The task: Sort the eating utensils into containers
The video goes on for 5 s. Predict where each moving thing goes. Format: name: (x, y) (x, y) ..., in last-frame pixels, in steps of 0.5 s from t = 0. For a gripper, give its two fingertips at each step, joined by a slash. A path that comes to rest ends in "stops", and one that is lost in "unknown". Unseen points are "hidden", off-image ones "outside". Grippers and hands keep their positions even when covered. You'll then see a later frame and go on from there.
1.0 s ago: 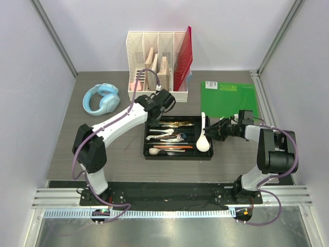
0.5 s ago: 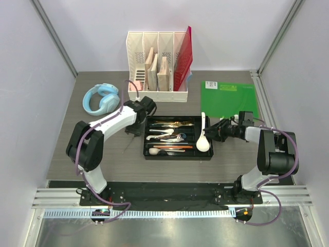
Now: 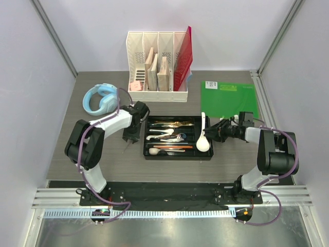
thin iridescent metal utensil: (130, 144) (131, 144) (131, 137) (137, 120) hidden hidden hidden hidden hidden (163, 121) (163, 121)
robot's left gripper: (128, 141)/(133, 142) (131, 143)/(131, 143) (132, 135)/(132, 135) (136, 113)/(136, 113) (149, 117)/(149, 117) (159, 120)/(159, 120) (163, 116)/(163, 116) (163, 119)/(164, 120) (160, 114)/(163, 118) (143, 104)/(151, 106) (137, 114)/(144, 115)
robot's right gripper: (204, 131)/(205, 135) (204, 131)/(205, 135) (204, 131)/(205, 135) (210, 124)/(212, 128) (210, 124)/(212, 129) (211, 117)/(212, 121) (210, 122)/(211, 126) (209, 124)/(211, 128) (209, 125)/(211, 130) (209, 127)/(210, 132) (202, 129)/(203, 133)

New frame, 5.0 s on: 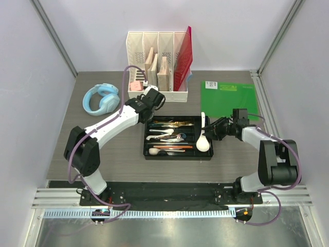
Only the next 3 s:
thin iridescent metal utensil: (163, 121) (163, 121) (163, 121) (160, 121) (149, 122) stops
black cutlery tray with utensils: (178, 138) (178, 138) (178, 138) (175, 138) (164, 137) stops
robot's left gripper: (137, 114)/(144, 115) (134, 117)/(141, 119) (128, 120)/(135, 121) (126, 121)/(134, 122) (113, 122)/(120, 120) (111, 128)/(117, 124) (115, 124)/(122, 120)
robot's right gripper: (202, 129)/(203, 133) (208, 118)/(210, 122) (214, 131)/(215, 135) (209, 136)/(211, 140) (197, 131)/(199, 135) (204, 106)/(207, 109) (206, 92)/(211, 95)

